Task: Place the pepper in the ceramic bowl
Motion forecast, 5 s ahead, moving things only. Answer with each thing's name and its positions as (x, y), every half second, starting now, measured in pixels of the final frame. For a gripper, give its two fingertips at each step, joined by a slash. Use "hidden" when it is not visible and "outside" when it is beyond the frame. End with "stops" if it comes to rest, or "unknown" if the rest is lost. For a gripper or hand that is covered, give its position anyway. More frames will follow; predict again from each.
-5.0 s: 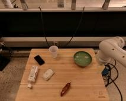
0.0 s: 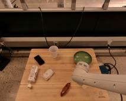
red pepper: (66, 89) (66, 90) (65, 90) (65, 90) (65, 91) (65, 91) (65, 91) (65, 92) (65, 92) (65, 92) (67, 94)
robot's right gripper: (84, 89)/(73, 77) (85, 90)/(73, 79) (84, 90)/(73, 80) (84, 91)/(72, 80) (84, 91)/(72, 82) (83, 91)/(71, 83) (83, 91)/(70, 84) (81, 92)/(69, 85) (81, 92)/(68, 85) (78, 91)/(69, 86) (77, 90)/(70, 86)

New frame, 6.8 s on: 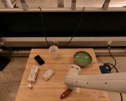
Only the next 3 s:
red pepper: (67, 94) (67, 94) (67, 94) (67, 96) (69, 94) (70, 92) (70, 90)
robot's right gripper: (77, 94)/(63, 86) (77, 98)/(63, 90) (75, 100)/(62, 91) (72, 98)/(64, 94) (69, 94)/(68, 94) (70, 93)/(69, 92) (70, 91)/(70, 90)

